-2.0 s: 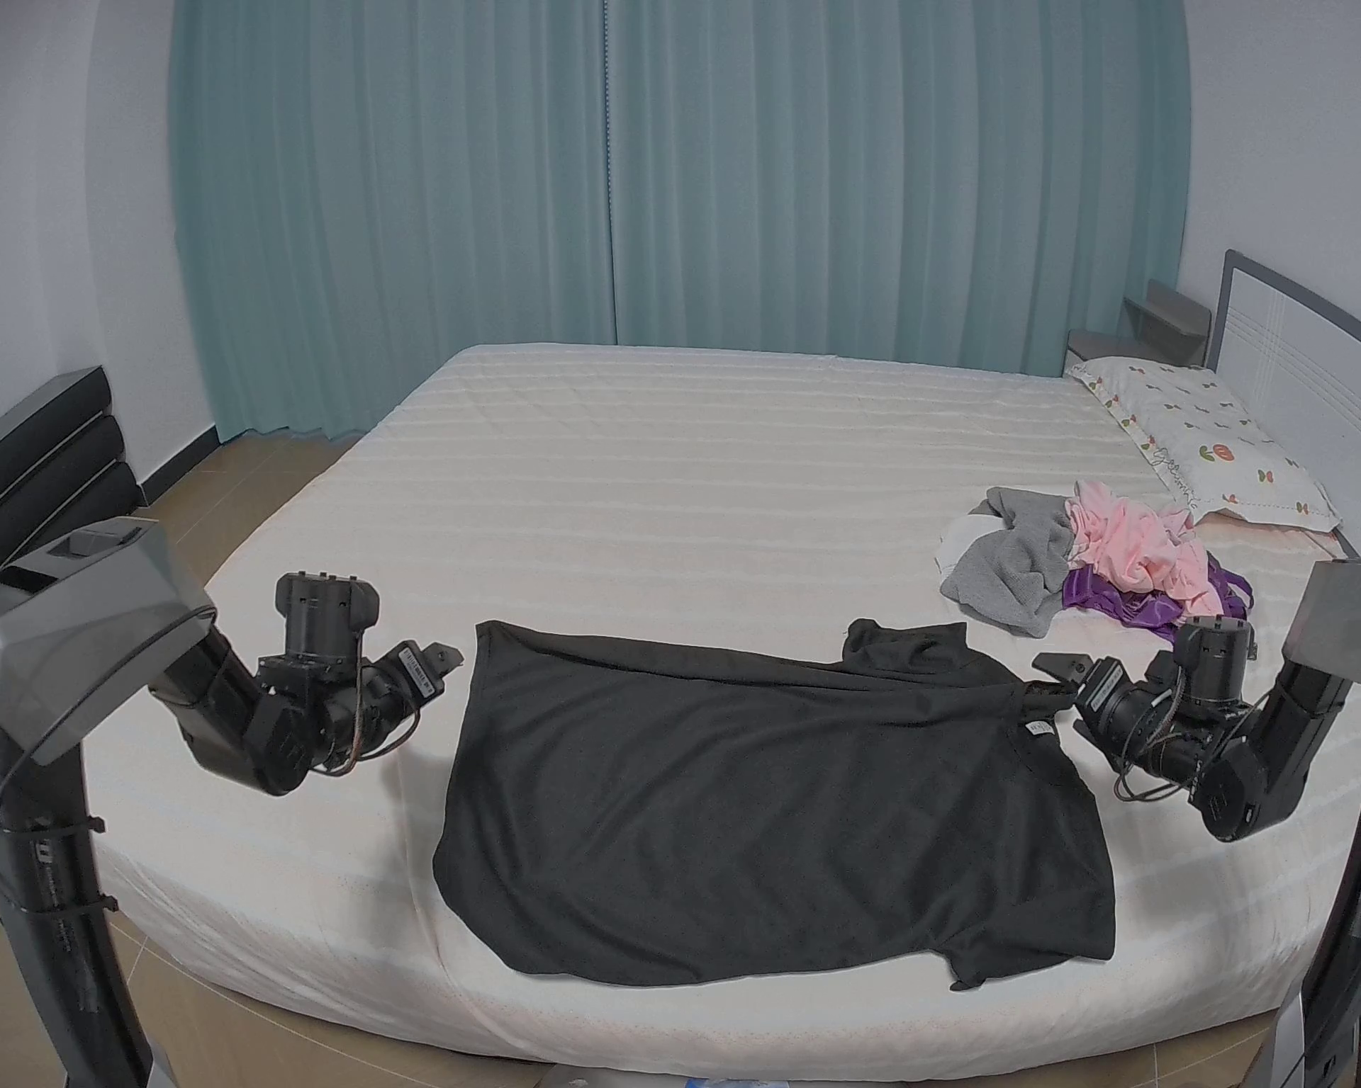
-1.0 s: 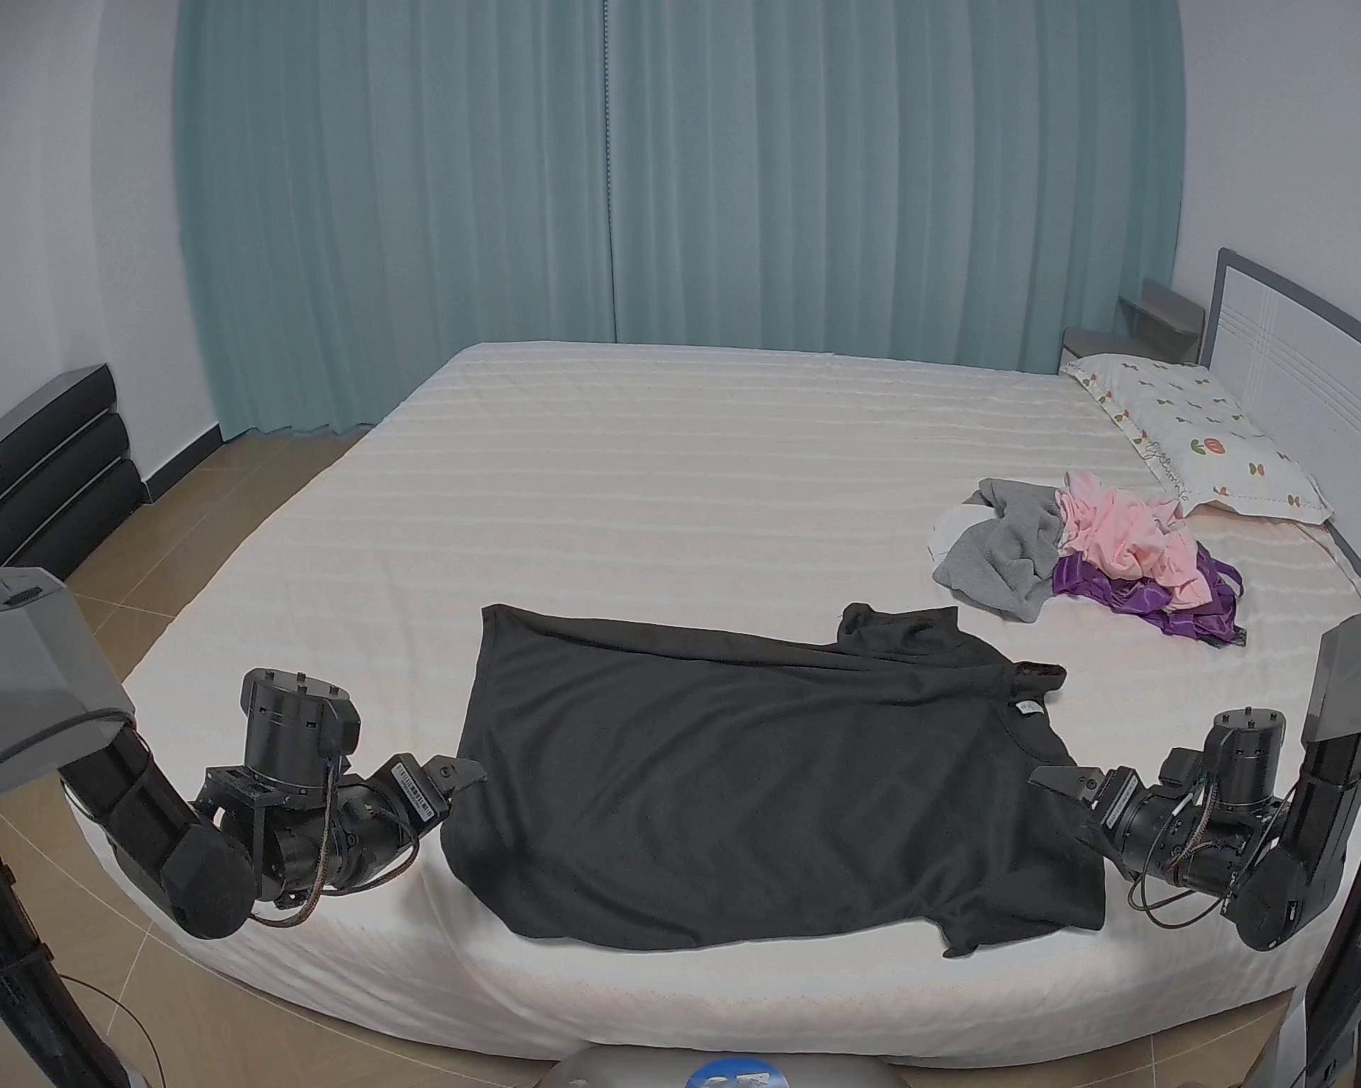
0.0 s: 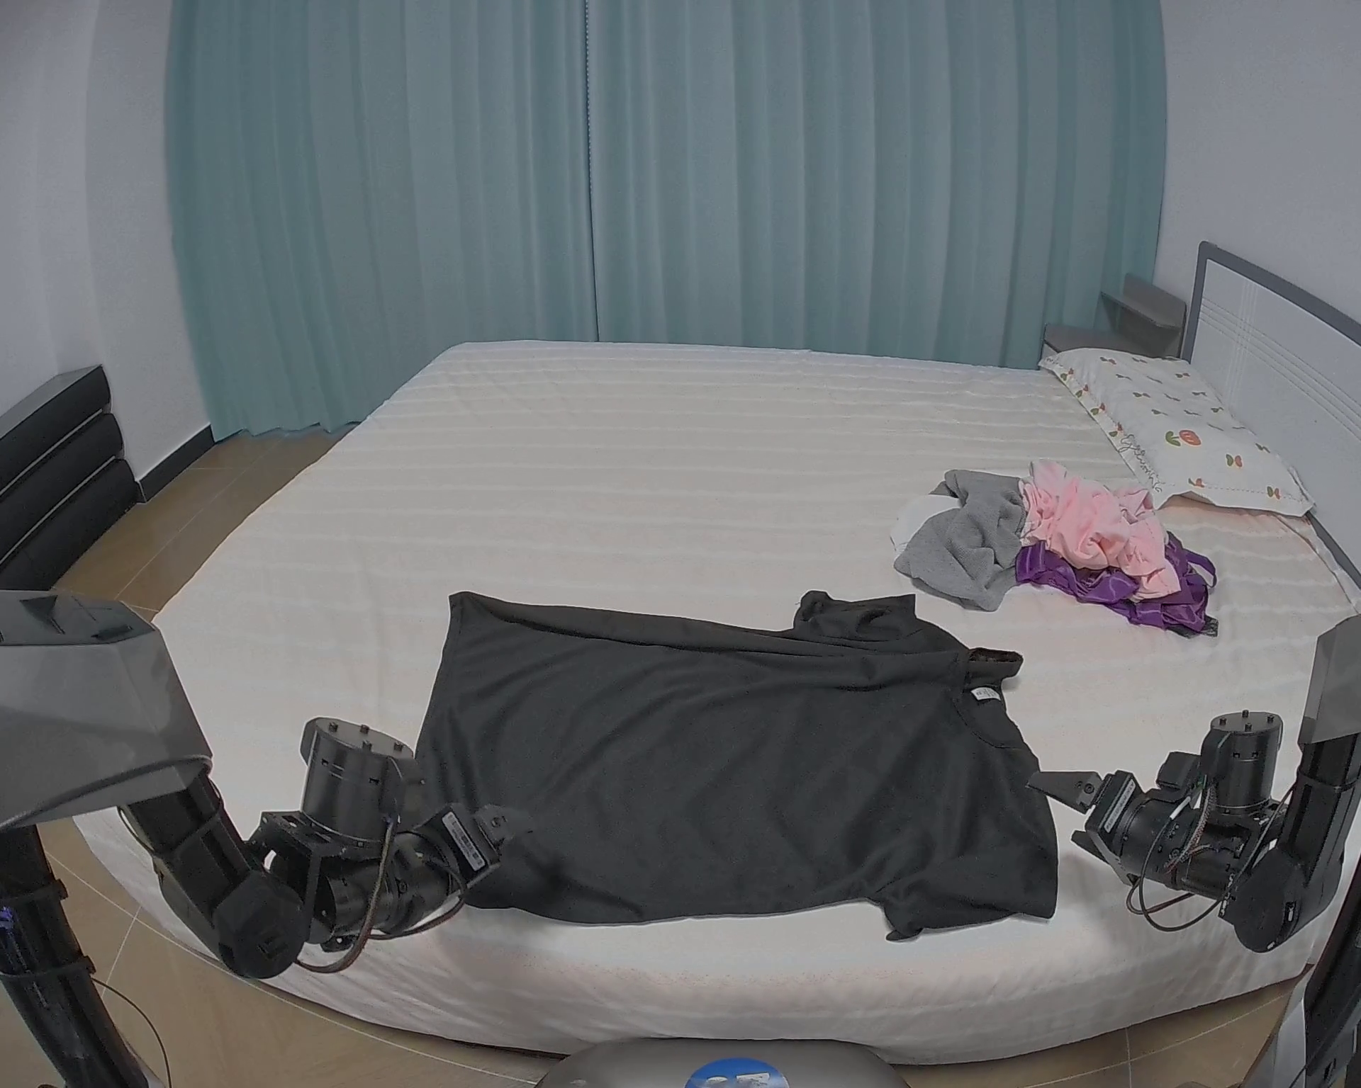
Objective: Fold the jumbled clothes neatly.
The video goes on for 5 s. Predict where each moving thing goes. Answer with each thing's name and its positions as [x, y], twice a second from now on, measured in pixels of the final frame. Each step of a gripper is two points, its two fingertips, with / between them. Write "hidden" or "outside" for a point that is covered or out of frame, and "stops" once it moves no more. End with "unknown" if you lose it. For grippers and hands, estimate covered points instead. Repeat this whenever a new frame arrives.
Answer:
robot's left gripper: [446, 877]/[524, 820] [468, 918]/[554, 870] [465, 866]/[549, 814] [414, 804]/[493, 751] [401, 773]/[469, 714] [402, 794]/[467, 736] [417, 778]/[450, 745] [398, 774]/[401, 771] [353, 851]/[357, 848] [345, 870]/[350, 868] [352, 874]/[356, 872]
robot's right gripper: [1033, 783]/[1075, 836] [1032, 784]/[1074, 837] [1031, 783]/[1073, 836] [1033, 781]/[1075, 835] [1034, 777]/[1074, 833] [1037, 772]/[1076, 830] [1037, 772]/[1076, 830] [1036, 775]/[1076, 832] [1034, 784]/[1080, 832] [1005, 831]/[1061, 865] [1022, 833]/[1026, 835]

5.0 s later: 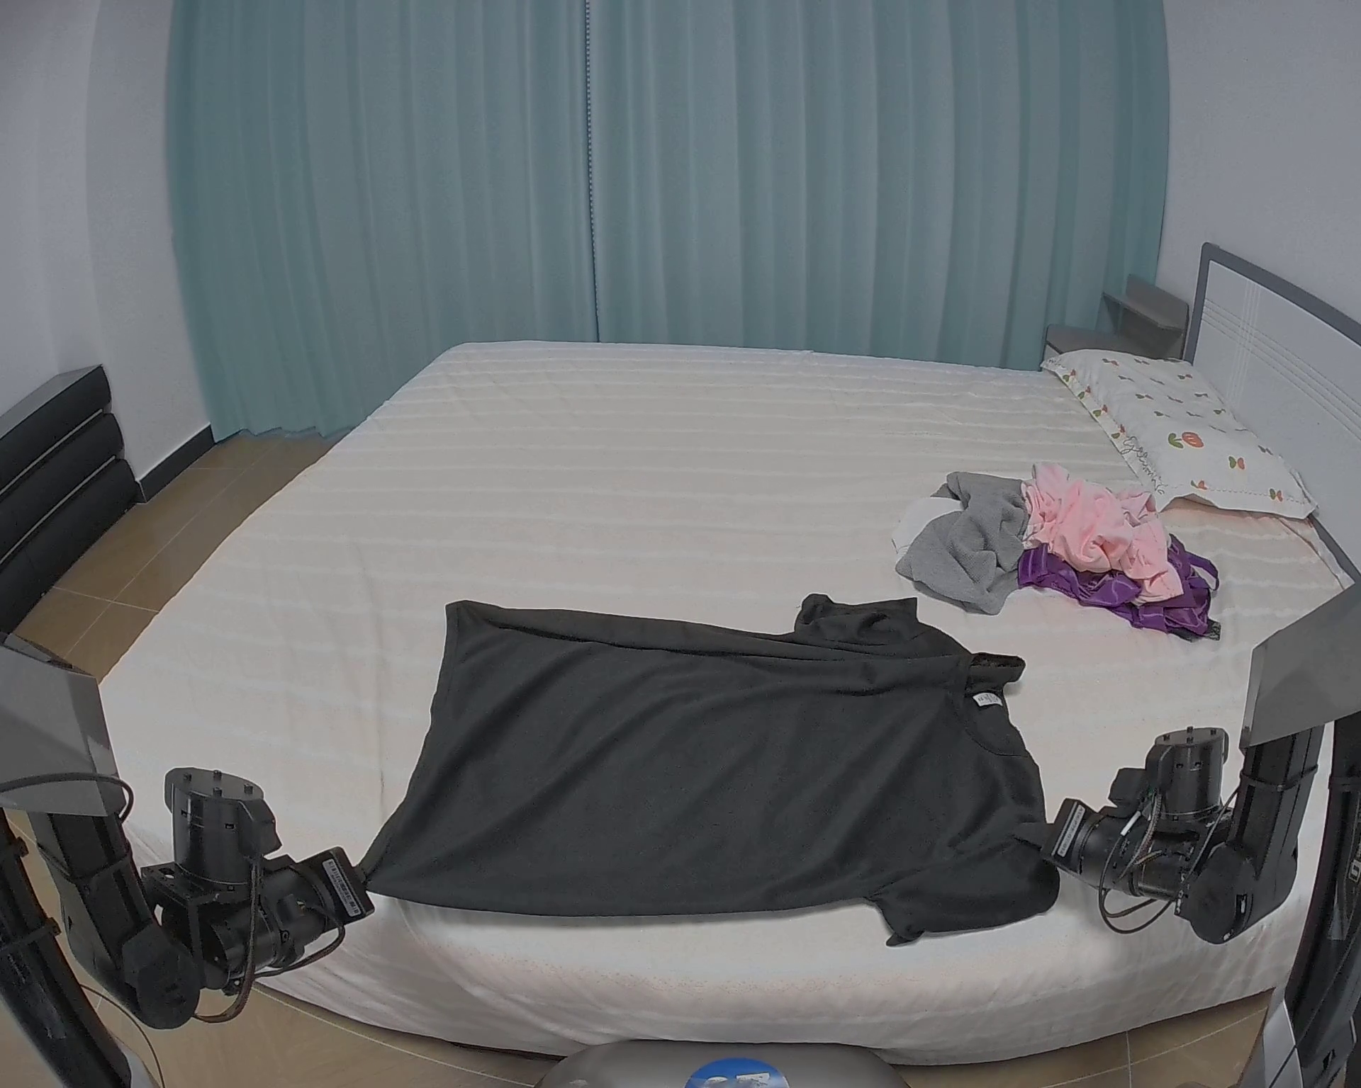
black T-shirt: [721, 769] [710, 756] [702, 748] [700, 746] [700, 746] [700, 746] [700, 746] [710, 752] [721, 767] [732, 782] [735, 793]
robot's left gripper: [352, 874]/[356, 872] [358, 859]/[362, 857] [362, 859]/[366, 857] [363, 862]/[367, 860] [364, 866]/[369, 864] [364, 866]/[369, 864] [364, 866]/[369, 864] [363, 865]/[367, 863] [358, 872]/[363, 870] [353, 889]/[357, 888] [347, 906]/[384, 897]
robot's right gripper: [1022, 833]/[1026, 835] [1009, 762]/[1012, 764] [962, 712]/[991, 731] [977, 710]/[1031, 751] [990, 809]/[1046, 847] [959, 846]/[1019, 879] [955, 823]/[993, 842] [1015, 845]/[1019, 847] [1077, 890]/[1080, 891] [1083, 964]/[1087, 964] [1040, 947]/[1105, 949]

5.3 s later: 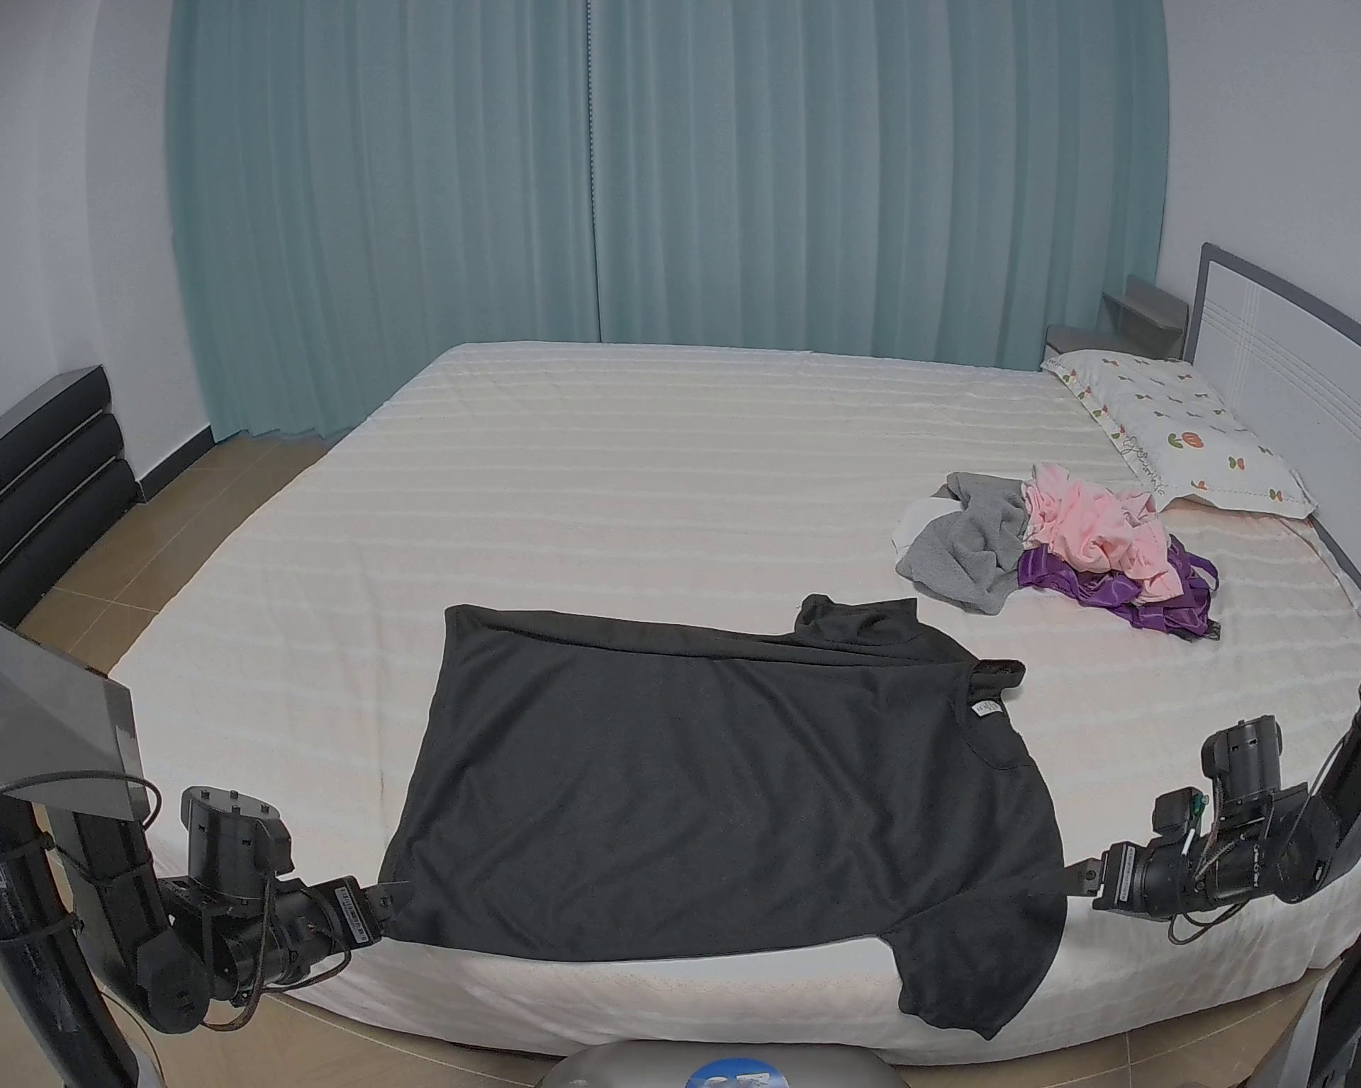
black T-shirt: [734, 797] [735, 798] [736, 799] [736, 799] [737, 799] [759, 798] [788, 808] [789, 825] stops
robot's left gripper: [318, 910]/[405, 887] [313, 901]/[398, 875] [314, 902]/[398, 877] [316, 902]/[402, 877] [313, 884]/[397, 855] [314, 879]/[393, 841] [326, 877]/[401, 833] [348, 843]/[423, 798] [414, 742]/[487, 690] [476, 646]/[543, 595] [469, 650]/[530, 603]
robot's right gripper: [1034, 888]/[1096, 904] [1013, 864]/[1069, 881] [1059, 904]/[1063, 905] [1062, 913]/[1087, 918] [1050, 814]/[1103, 851] [1062, 790]/[1107, 840] [1061, 788]/[1106, 838] [1057, 790]/[1101, 842] [1049, 792]/[1092, 846] [1041, 804]/[1086, 857] [1038, 810]/[1083, 862]

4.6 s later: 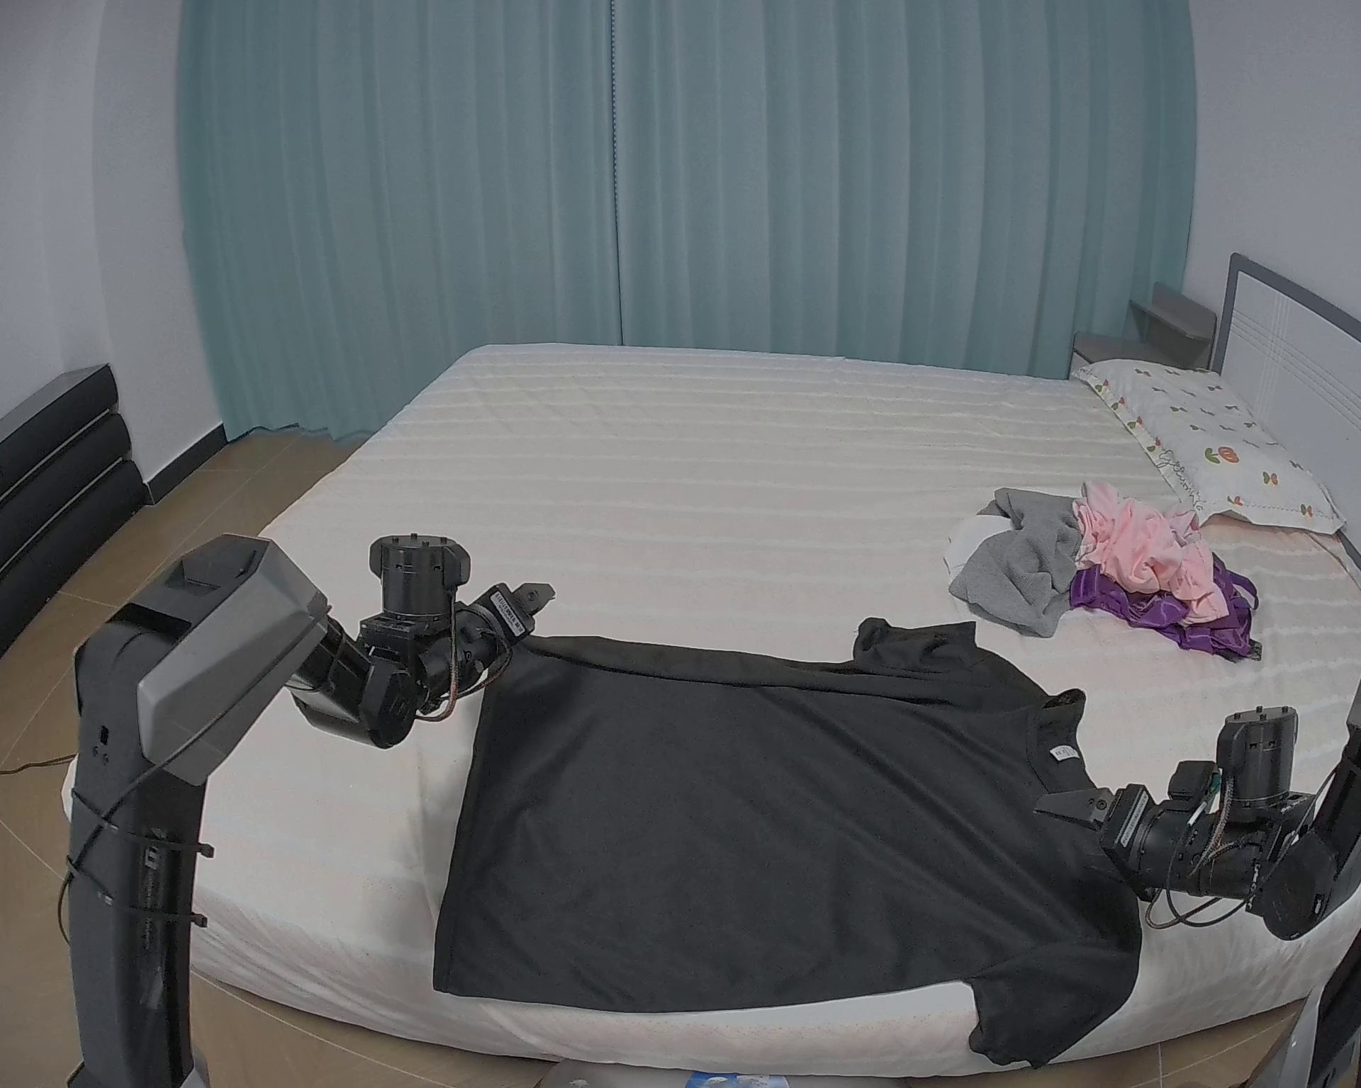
black T-shirt: [791, 831] [791, 831] [789, 829] [786, 825] [785, 823] [785, 825] [787, 824] [787, 810] [789, 782] [794, 764] [797, 773]
robot's left gripper: [478, 641]/[543, 591] [473, 649]/[529, 606] [488, 621]/[492, 618] [472, 601]/[476, 599] [474, 597]/[477, 594] [479, 609]/[482, 606] [486, 611]/[489, 609] [483, 606]/[487, 603] [478, 564]/[481, 561] [483, 556]/[487, 554] [492, 564]/[496, 562]
robot's right gripper: [1041, 807]/[1085, 860] [1036, 806]/[1082, 858] [1015, 718]/[1061, 770] [976, 613]/[1025, 665] [956, 622]/[1013, 656] [942, 633]/[1002, 659] [971, 665]/[981, 668] [994, 629]/[998, 632] [1021, 566]/[1025, 569] [1039, 530]/[1043, 533] [1036, 553]/[1040, 556]

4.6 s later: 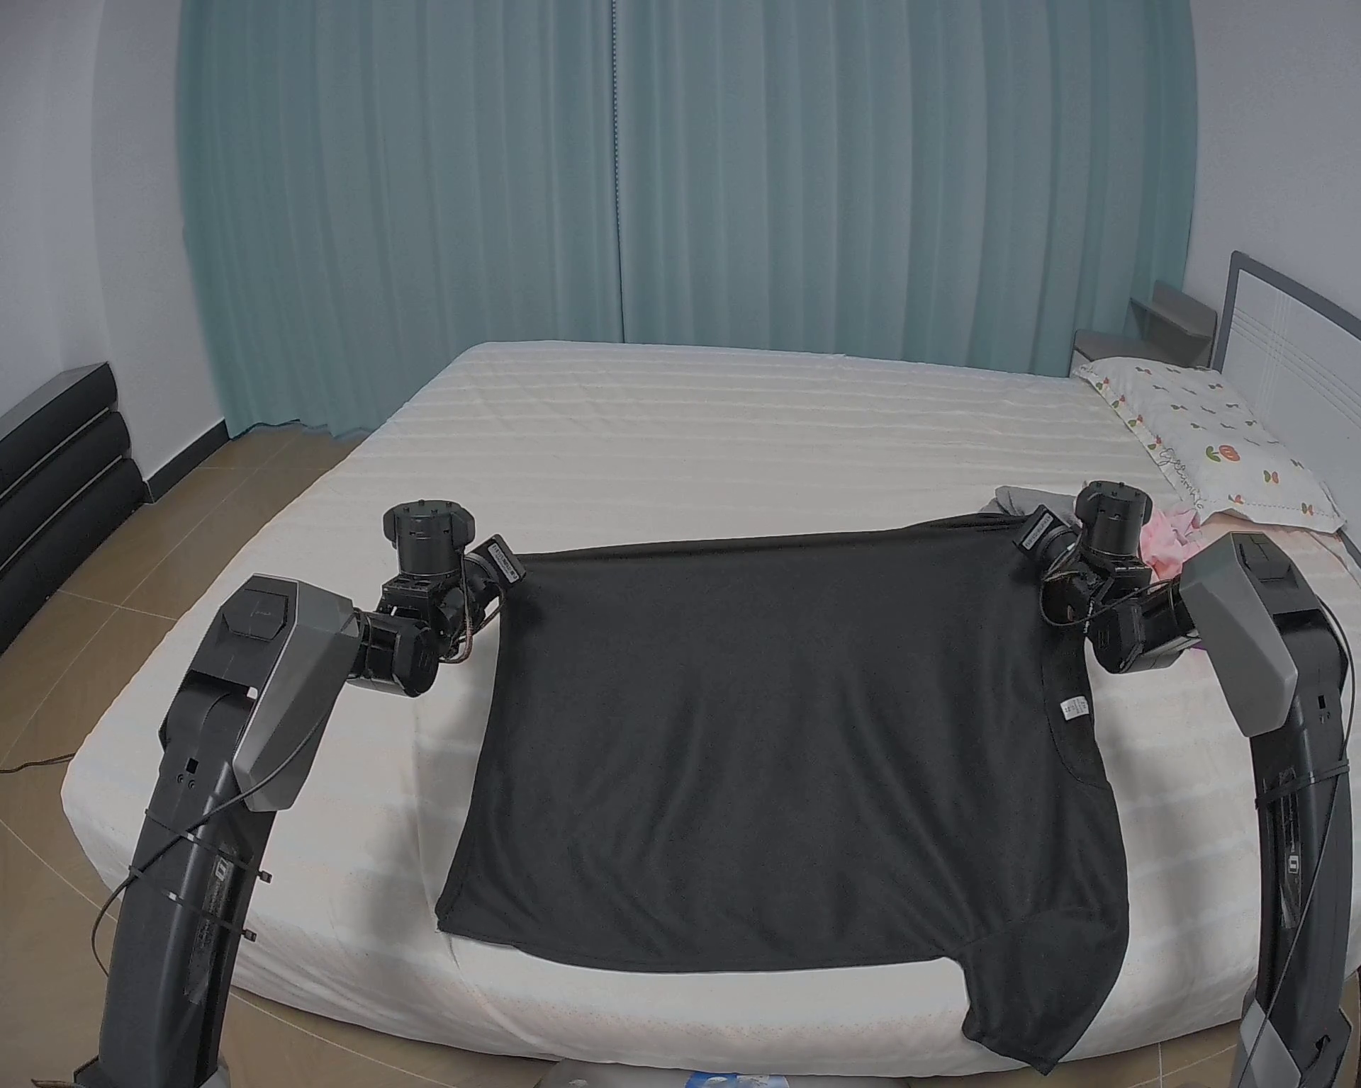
black T-shirt: [795, 761] [797, 776] [800, 791] [800, 791] [800, 791] [800, 788] [797, 759] [800, 750] [761, 754] stops
robot's left gripper: [486, 558]/[489, 556] [495, 571]/[498, 569] [485, 604]/[520, 582] [448, 623]/[513, 582] [424, 689]/[496, 643] [394, 826]/[471, 772] [391, 849]/[466, 790] [410, 848]/[484, 784] [418, 848]/[484, 774] [403, 851]/[460, 782] [428, 887]/[496, 830]
robot's right gripper: [1040, 529]/[1044, 532] [1035, 560]/[1038, 563] [1003, 581]/[1035, 606] [1006, 563]/[1059, 607] [1013, 629]/[1068, 674] [1039, 783]/[1094, 821] [1044, 802]/[1095, 844] [1040, 807]/[1091, 849] stops

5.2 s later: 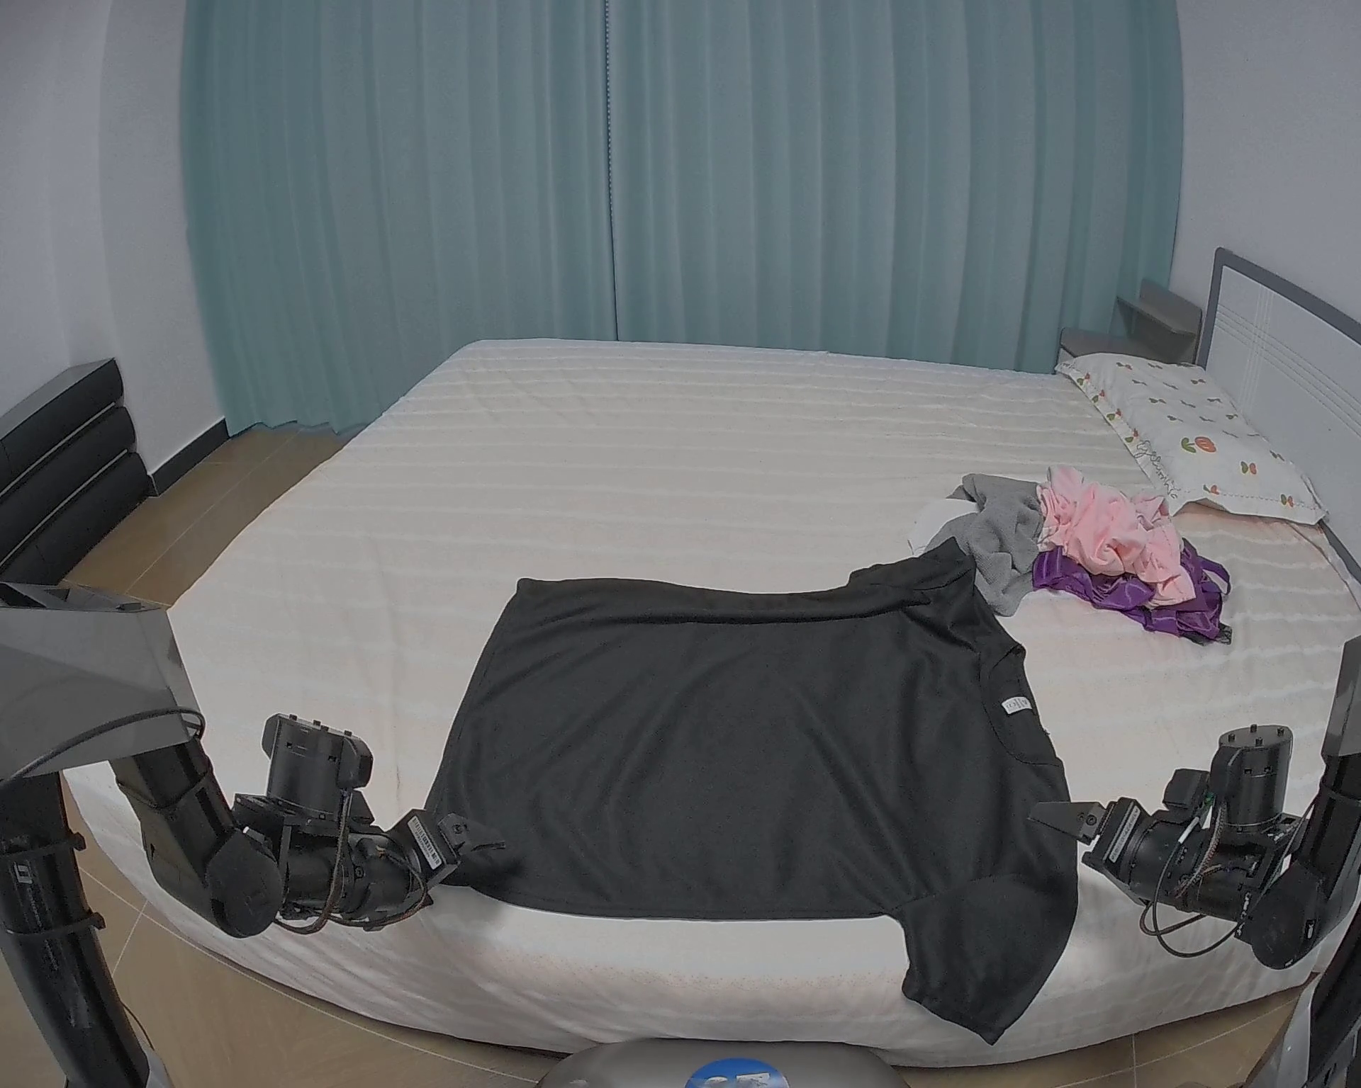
robot's left gripper: [430, 895]/[498, 839] [427, 876]/[489, 828] [426, 862]/[430, 859] [420, 867]/[424, 864] stops
robot's right gripper: [1036, 813]/[1087, 857] [1037, 812]/[1087, 857] [1036, 813]/[1086, 857] [1022, 837]/[1080, 871] [1023, 846]/[1084, 878] [1054, 863]/[1059, 866] [1053, 822]/[1057, 825] [1048, 795]/[1095, 837] [1041, 867]/[1093, 891] [1015, 891]/[1069, 912] [1012, 896]/[1067, 916]

